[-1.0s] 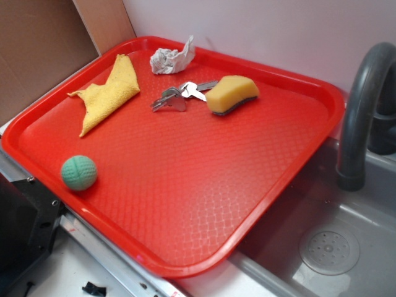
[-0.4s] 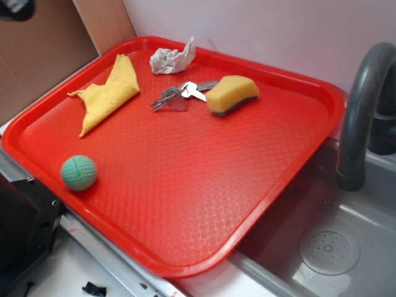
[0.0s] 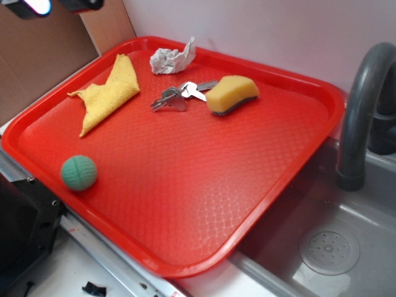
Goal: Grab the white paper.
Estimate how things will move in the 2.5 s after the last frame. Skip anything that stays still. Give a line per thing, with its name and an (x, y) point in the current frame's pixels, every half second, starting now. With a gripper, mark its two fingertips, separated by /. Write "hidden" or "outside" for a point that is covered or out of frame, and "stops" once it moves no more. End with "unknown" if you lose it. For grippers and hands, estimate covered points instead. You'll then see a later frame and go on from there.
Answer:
crumpled white paper: (172, 60) (172, 60) (173, 61) (173, 64) (170, 59) (160, 50)
robot's right gripper: (67, 19)/(108, 12) (128, 35)/(166, 27) (142, 51)/(177, 48) (160, 73)/(193, 73) (169, 72)/(191, 73) (161, 63)/(175, 67)

